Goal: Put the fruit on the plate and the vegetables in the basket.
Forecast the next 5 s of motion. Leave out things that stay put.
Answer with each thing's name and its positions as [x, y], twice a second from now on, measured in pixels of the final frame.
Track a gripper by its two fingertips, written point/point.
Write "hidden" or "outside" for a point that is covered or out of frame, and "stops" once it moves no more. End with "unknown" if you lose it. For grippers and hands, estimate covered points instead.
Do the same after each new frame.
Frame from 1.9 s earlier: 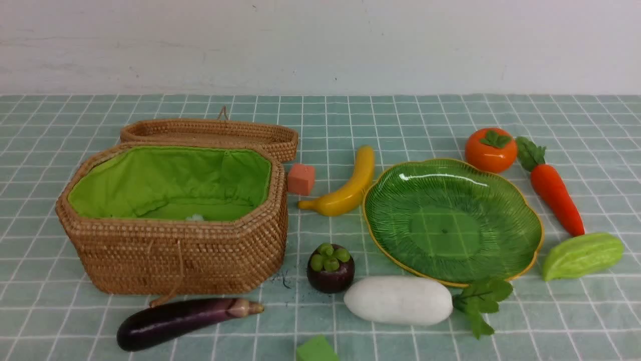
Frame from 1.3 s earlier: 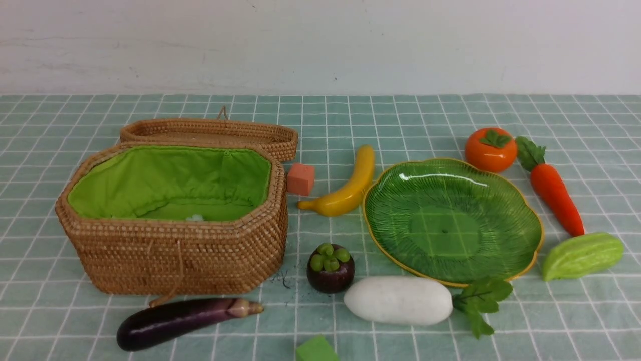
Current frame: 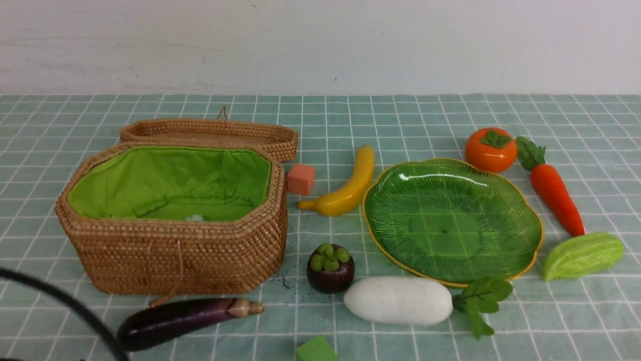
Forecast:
purple eggplant: [184, 321] [184, 321] [184, 321] [184, 321] [184, 321] [184, 321] [168, 241] [150, 154] hidden hidden hidden
robot's left gripper: outside outside outside outside [119, 304]/[150, 339] [137, 317]/[156, 344] [91, 348]/outside [84, 148]/[108, 184] [96, 146]/[130, 192] [258, 231]/[258, 231] [373, 271]/[388, 309]

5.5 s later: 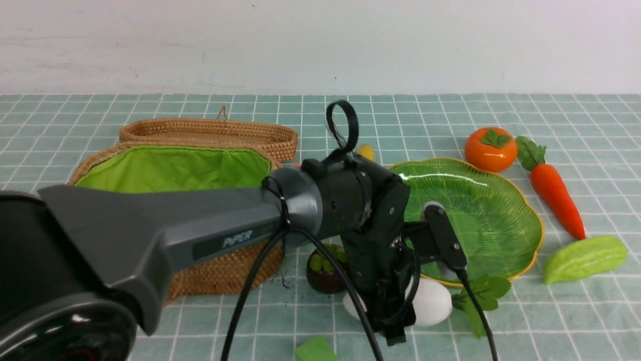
white radish with leaves: [417, 302] [421, 263] [180, 142] [186, 163] [193, 184] [196, 197] stops
dark purple mangosteen: [330, 269] [330, 269] [330, 269] [330, 269] [330, 269] [330, 271] [390, 235] [446, 232] [442, 240] [436, 241] [434, 246]
robot's left gripper: [383, 287]/[395, 329] [376, 255]/[391, 295] [146, 144]/[163, 178] [132, 159]/[164, 197] [336, 263]/[337, 264] [331, 234]/[353, 280] [337, 243]/[357, 282] [456, 220]/[491, 248] [437, 166]/[478, 200] [324, 175]/[335, 186] [331, 177]/[350, 208]

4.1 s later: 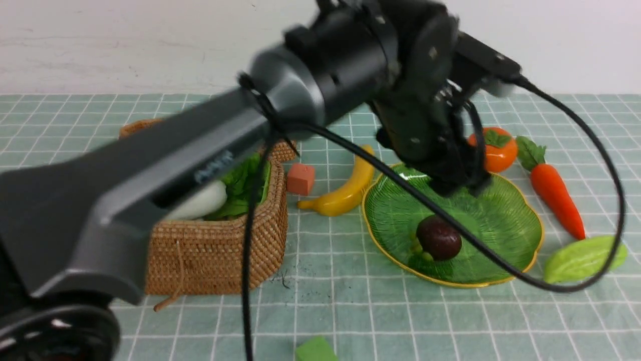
yellow banana: [347, 189] [347, 189] [347, 189] [358, 160] [370, 132] [405, 167] [437, 210] [445, 218] stops
light green gourd: [586, 259] [586, 259] [586, 259] [586, 259] [586, 259] [586, 259] [586, 259] [586, 259] [586, 259] [586, 259] [598, 266]
robot's left gripper: [410, 158]/[442, 185] [326, 170]/[340, 188] [333, 179]/[350, 210] [331, 194]/[343, 220] [336, 166]/[346, 183] [405, 192]/[408, 213] [399, 189]/[407, 233] [353, 64]/[353, 64] [192, 178]/[192, 178] [197, 336]/[197, 336] [205, 339]/[205, 339]
robot's right gripper: outside outside outside outside outside outside outside [631, 259]/outside [637, 246]/outside [572, 225]/[624, 253] [577, 265]/[614, 282]

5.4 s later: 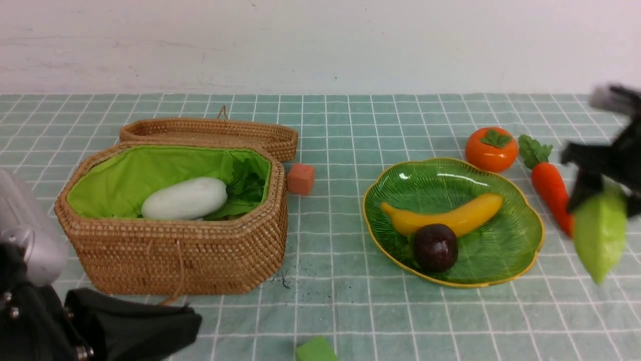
light green gourd: [600, 230] [311, 161] hidden hidden hidden hidden hidden hidden hidden hidden hidden
orange carrot with leaves: [551, 188] [551, 188] [551, 188] [551, 188] [551, 188] [528, 181] [399, 149] [270, 116] [174, 118] [181, 187] [176, 196]
robot's left gripper: [192, 322]/[192, 322] [118, 256]/[118, 256] [120, 250]/[120, 250] [178, 268]/[178, 268] [246, 314]/[246, 314] [245, 285]/[245, 285] [207, 243]/[207, 243] [153, 246]/[153, 246] [142, 247]/[142, 247] [144, 247]/[144, 247] [167, 207]/[168, 207]
robot's right gripper: [560, 206]/[600, 216] [186, 85]/[217, 67] [169, 138]/[201, 101] [486, 81]/[495, 79] [548, 183]/[578, 187] [542, 201]/[562, 204] [517, 113]/[536, 114] [273, 69]/[288, 53] [176, 137]/[193, 119] [246, 84]/[274, 55] [525, 116]/[548, 121]

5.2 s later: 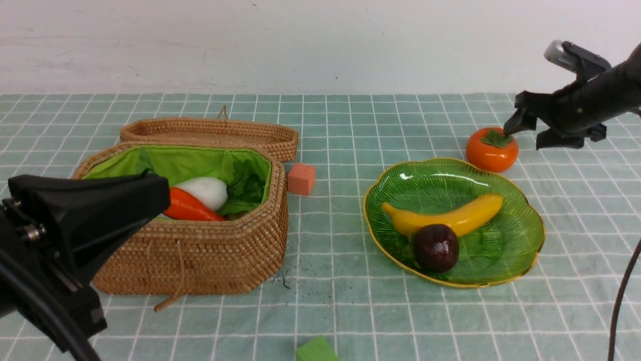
orange persimmon: [491, 150] [483, 150] [479, 144] [478, 140] [504, 107] [447, 164] [455, 182] stops
robot's left gripper: [164, 189]/[164, 189] [163, 183]/[163, 184] [163, 183]/[163, 184] [162, 183]/[163, 184] [162, 183]/[164, 184] [162, 183]/[164, 184] [161, 183]/[163, 184] [76, 292]/[76, 292] [84, 335]/[84, 335] stops
robot's right gripper: [504, 130]/[534, 142] [481, 138]/[509, 152] [464, 147]/[492, 159] [468, 150]/[492, 158] [492, 118]/[519, 125] [441, 177]/[468, 175] [471, 139]/[502, 137] [603, 186]/[603, 186] outside outside outside

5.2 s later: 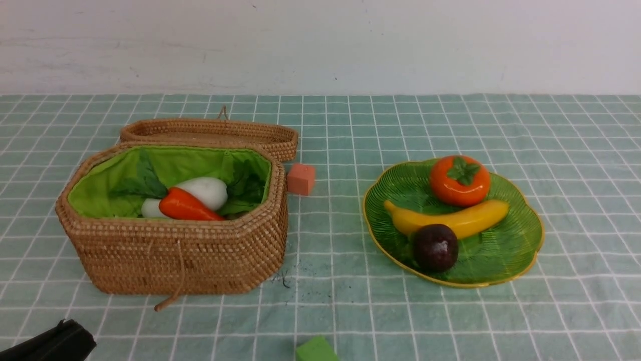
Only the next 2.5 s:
robot's left gripper: [83, 333]/[83, 333] [82, 332]/[83, 334] [63, 315]/[66, 316] outside outside outside

